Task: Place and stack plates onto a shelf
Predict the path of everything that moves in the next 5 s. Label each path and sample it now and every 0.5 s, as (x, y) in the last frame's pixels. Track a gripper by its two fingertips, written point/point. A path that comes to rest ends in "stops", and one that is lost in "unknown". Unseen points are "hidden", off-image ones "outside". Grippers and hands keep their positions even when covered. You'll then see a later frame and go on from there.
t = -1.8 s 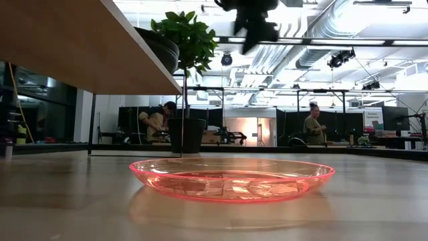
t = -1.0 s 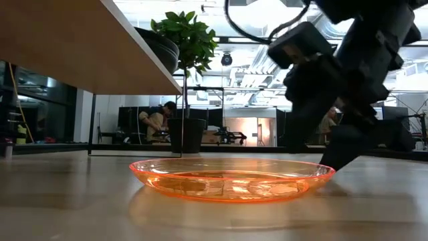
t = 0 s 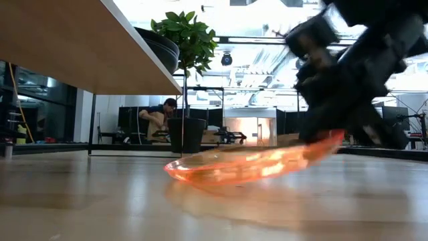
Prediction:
translucent orange plate: (255, 161) (238, 28) hidden hidden hidden hidden hidden hidden hidden hidden hidden
robot's right gripper: (299, 144)/(299, 144) (284, 35)/(284, 35) outside outside outside outside outside/(188, 8) (304, 40)/(312, 59) outside/(275, 1) outside outside

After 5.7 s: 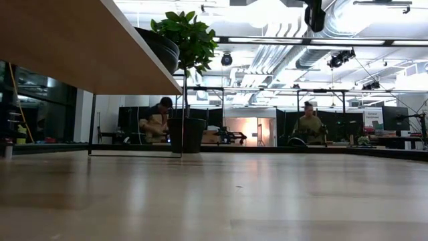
robot's left gripper: (100, 11)/(100, 11) (102, 27)/(102, 27) stops
robot's right gripper: outside outside (276, 3)/(276, 3) (309, 16)/(309, 16) (321, 36)/(321, 36) (342, 39)/(342, 39) (343, 44)/(343, 44) (340, 54)/(340, 54) stops

